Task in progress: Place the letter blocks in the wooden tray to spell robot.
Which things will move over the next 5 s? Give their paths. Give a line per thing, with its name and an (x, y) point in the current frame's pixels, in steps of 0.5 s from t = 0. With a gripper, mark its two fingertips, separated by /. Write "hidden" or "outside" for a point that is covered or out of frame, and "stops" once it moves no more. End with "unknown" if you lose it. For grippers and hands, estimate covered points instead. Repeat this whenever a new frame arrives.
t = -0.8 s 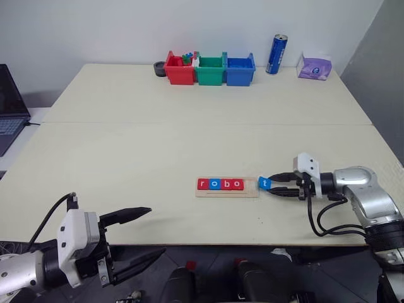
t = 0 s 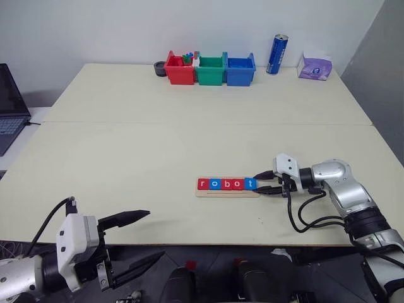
blue letter t block: (251, 184) (251, 184) (251, 184) (250, 185) (247, 185) (245, 184) (245, 184) stops
red letter r block: (203, 184) (203, 184) (203, 184) (203, 184) (201, 184) (198, 184) (198, 184) stops
red letter o block: (238, 184) (238, 184) (238, 184) (238, 184) (236, 184) (234, 184) (233, 184) stops
right gripper: (253, 177)/(252, 190) (254, 177)/(253, 190) (259, 169)/(258, 193) (258, 179)/(258, 184) (253, 183)/(253, 184) (251, 183)/(251, 184) (250, 182)/(250, 183) (248, 182)/(248, 183) (247, 182)/(247, 183) (243, 181)/(243, 182) (242, 182)/(242, 183)

